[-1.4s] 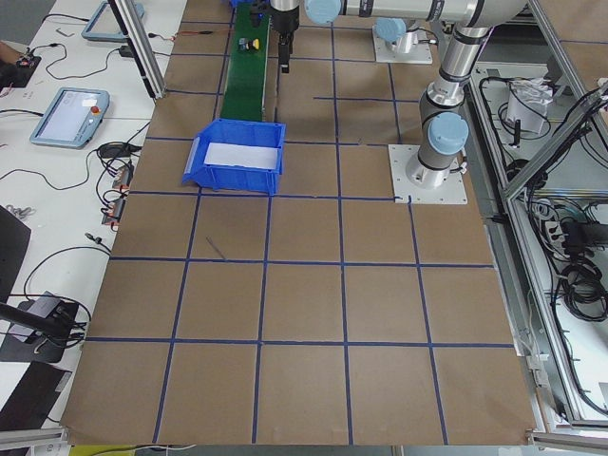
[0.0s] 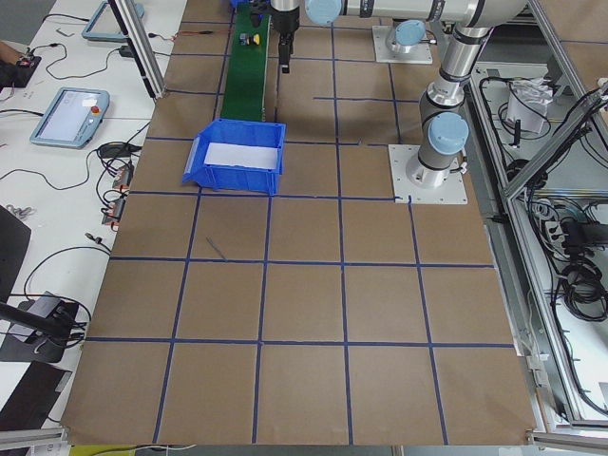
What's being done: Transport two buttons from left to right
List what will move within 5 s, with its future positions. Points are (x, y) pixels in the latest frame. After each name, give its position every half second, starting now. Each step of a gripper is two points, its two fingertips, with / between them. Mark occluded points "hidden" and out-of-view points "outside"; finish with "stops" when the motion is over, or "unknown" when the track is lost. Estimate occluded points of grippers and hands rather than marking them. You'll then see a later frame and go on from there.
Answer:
robot's right gripper: (253, 17)/(251, 6) (245, 34)/(245, 22) (242, 39)/(243, 28) (241, 36)/(242, 30) (240, 14)/(240, 8) outside outside outside outside outside outside

